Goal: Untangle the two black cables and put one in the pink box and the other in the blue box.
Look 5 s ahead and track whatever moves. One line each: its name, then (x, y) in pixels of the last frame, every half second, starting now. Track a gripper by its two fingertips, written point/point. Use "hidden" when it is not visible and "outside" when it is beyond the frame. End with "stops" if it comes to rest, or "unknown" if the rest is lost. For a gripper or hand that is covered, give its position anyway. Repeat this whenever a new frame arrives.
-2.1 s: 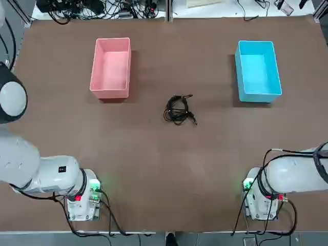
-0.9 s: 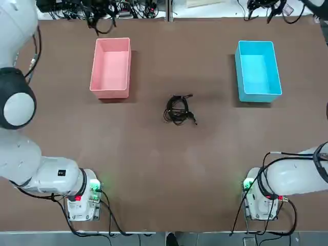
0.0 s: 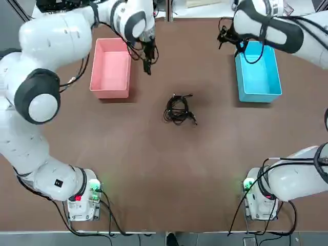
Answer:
coiled black cable: (178, 109) (178, 109) (178, 109) (178, 108) (178, 108) (178, 105) (177, 96) (176, 78) (179, 73) (180, 69) (180, 69)
thin folded black cable: (180, 116) (180, 116) (180, 116) (180, 116) (180, 115) (180, 112) (180, 103) (181, 84) (183, 79) (184, 75) (184, 76)
left gripper: (150, 75)/(148, 69) (167, 92)/(166, 86) (176, 101)/(176, 95) (178, 102)/(178, 97) (178, 101)/(178, 98) (178, 97)/(178, 94) (177, 88)/(177, 85) (176, 69)/(175, 66) (177, 64)/(177, 60) (179, 59)/(178, 56) (179, 59)/(178, 56)
right gripper: (219, 49)/(235, 57) (215, 55)/(230, 63) (214, 58)/(228, 67) (212, 60)/(226, 69) (210, 62)/(224, 71) (208, 63)/(222, 73) (207, 64)/(220, 73) (202, 65)/(214, 79) (200, 68)/(211, 83) (198, 70)/(208, 86) (196, 69)/(206, 85)

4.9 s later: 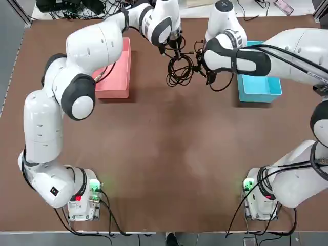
coiled black cable: (180, 69) (180, 69) (181, 69) (180, 69) (181, 69) (180, 68) (176, 71) (163, 67) (138, 55) (114, 57) (110, 61)
thin folded black cable: (184, 75) (183, 77) (182, 80) (181, 81) (182, 80) (185, 73) (197, 62) (222, 54) (250, 52) (257, 59) (257, 64)
left gripper: (179, 59)/(178, 56) (178, 59)/(178, 56) (178, 59)/(178, 56) (178, 59)/(178, 56) (179, 59)/(178, 56) (178, 59)/(177, 56) (174, 61)/(173, 58) (161, 58)/(161, 55) (138, 46)/(137, 42) (116, 48)/(115, 45) (110, 51)/(109, 48)
right gripper: (196, 68)/(207, 85) (194, 71)/(203, 87) (195, 75)/(201, 85) (198, 78)/(199, 81) (199, 75)/(201, 77) (204, 68)/(205, 71) (218, 52)/(220, 55) (243, 37)/(245, 39) (270, 31)/(272, 33) (273, 36)/(275, 37) (270, 41)/(272, 43)

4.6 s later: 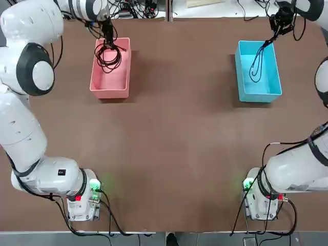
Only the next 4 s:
coiled black cable: (109, 57) (110, 61) (111, 66) stops
thin folded black cable: (259, 60) (257, 64) (254, 68) (249, 75) stops
left gripper: (111, 48)/(110, 45) (109, 52)/(108, 49) (108, 56)/(107, 53) (104, 46)/(101, 39) (93, 35)/(91, 28) (76, 24)/(74, 18) (63, 16)/(61, 10) (64, 18)/(62, 11) (65, 19)/(63, 13)
right gripper: (273, 37)/(275, 38) (269, 42)/(271, 44) (265, 47)/(267, 49) (261, 49)/(267, 51) (256, 42)/(270, 48) (267, 23)/(285, 25) (276, 8)/(298, 8) stops

